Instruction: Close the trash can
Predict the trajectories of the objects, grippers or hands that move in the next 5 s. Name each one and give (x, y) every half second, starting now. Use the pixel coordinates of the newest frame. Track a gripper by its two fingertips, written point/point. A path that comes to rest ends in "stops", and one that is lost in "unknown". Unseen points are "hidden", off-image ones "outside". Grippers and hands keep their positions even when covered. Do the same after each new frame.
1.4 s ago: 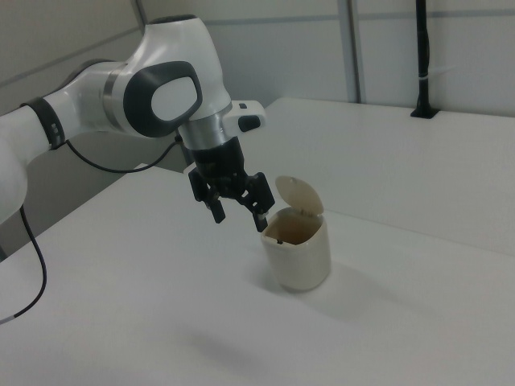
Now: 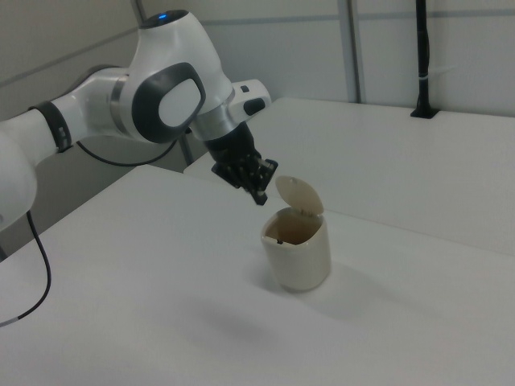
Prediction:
cream trash can lid: (299, 195) (299, 196) (299, 196) (296, 207) (293, 220) (293, 223) stops
gripper: (263, 204)/(262, 204) (301, 162)/(300, 162) (306, 173)/(305, 173) (298, 191)/(297, 191) (290, 224)/(290, 224) (288, 234)/(288, 234) (286, 236)/(286, 236) (281, 237)/(281, 237) (243, 239)/(234, 237) (254, 239)/(223, 232) (261, 236)/(221, 229)

